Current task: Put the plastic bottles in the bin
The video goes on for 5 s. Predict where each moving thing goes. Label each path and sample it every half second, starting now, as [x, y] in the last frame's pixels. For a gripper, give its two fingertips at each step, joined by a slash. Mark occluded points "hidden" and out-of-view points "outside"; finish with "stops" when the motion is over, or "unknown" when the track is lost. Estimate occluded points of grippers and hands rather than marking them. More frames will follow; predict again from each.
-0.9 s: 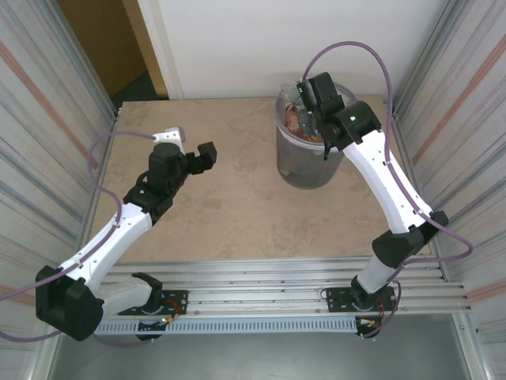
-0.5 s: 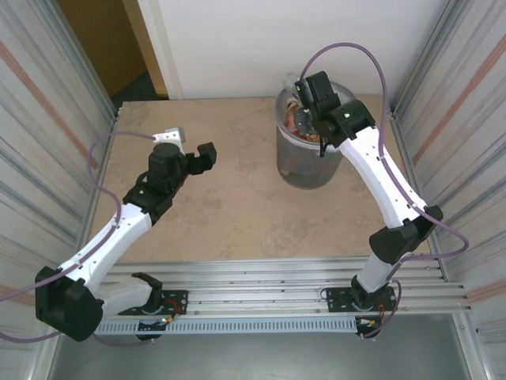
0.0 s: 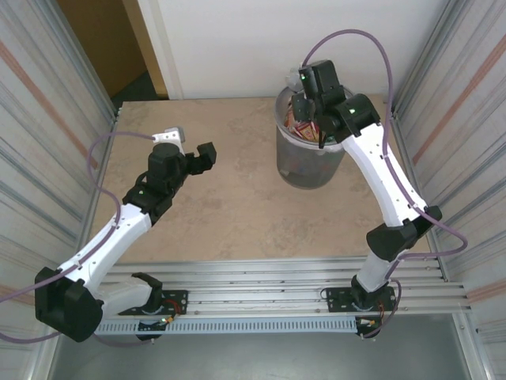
clear bottle with blue label: [299, 84] [300, 87] [298, 91] [296, 94] [294, 98] stops
robot's left gripper: [181, 151]/[209, 145] [181, 151]/[209, 146] [182, 152]/[210, 147] [183, 152]/[210, 147] [183, 152]/[210, 147] [182, 152]/[210, 147] [165, 153]/[193, 147] [136, 177]/[168, 171] [135, 190]/[165, 186] [149, 181]/[177, 183] [148, 180]/[176, 182]
robot's right gripper: [302, 103]/[319, 100] [303, 65]/[322, 66] [297, 62]/[309, 64] [285, 80]/[295, 80] [281, 92]/[291, 90] [282, 90]/[297, 87] [317, 101]/[346, 98] [349, 169]/[382, 175] [335, 192]/[364, 192] [346, 187]/[374, 191] [337, 182]/[363, 183]

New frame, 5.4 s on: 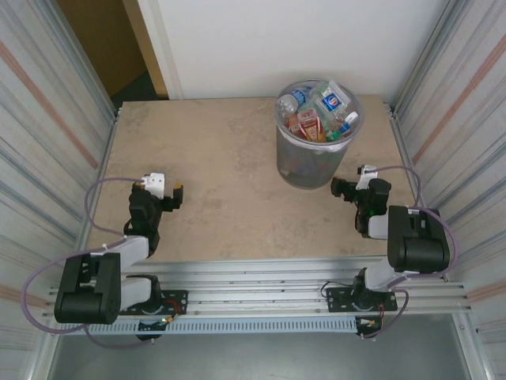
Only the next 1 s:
robot's left gripper: [147, 181]/[176, 184] [162, 181]/[188, 186] [155, 174]/[181, 176]

